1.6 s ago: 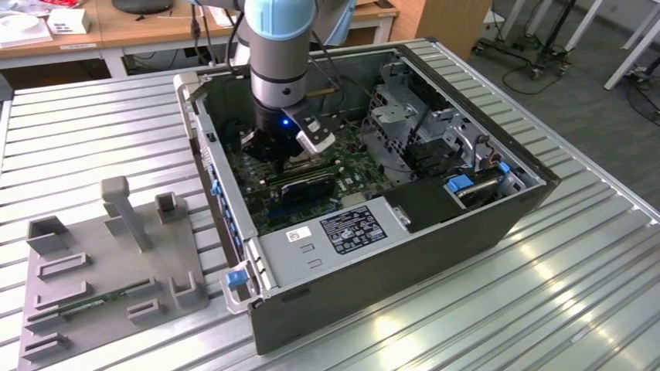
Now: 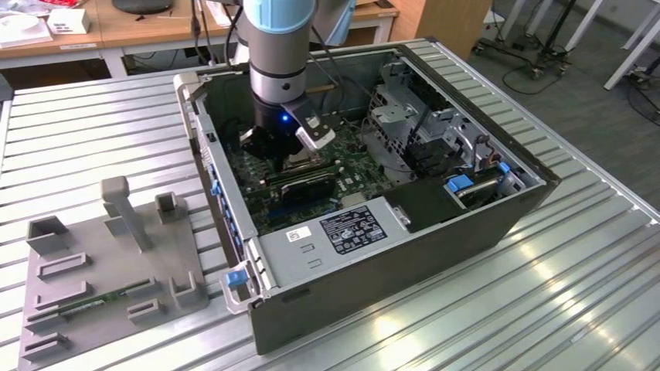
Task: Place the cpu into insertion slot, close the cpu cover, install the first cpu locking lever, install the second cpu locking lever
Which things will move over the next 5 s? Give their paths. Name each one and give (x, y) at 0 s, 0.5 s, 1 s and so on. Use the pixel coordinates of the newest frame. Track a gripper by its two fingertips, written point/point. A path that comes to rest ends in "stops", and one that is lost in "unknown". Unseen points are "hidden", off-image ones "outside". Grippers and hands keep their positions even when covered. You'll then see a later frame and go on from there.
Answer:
gripper: (280, 170)/(280, 170) (280, 166)/(280, 166) (280, 165)/(280, 165) (280, 163)/(280, 163) (280, 162)/(280, 162) (282, 161)/(281, 161) (288, 160)/(288, 160) (296, 157)/(296, 157) (304, 155)/(304, 155) stops

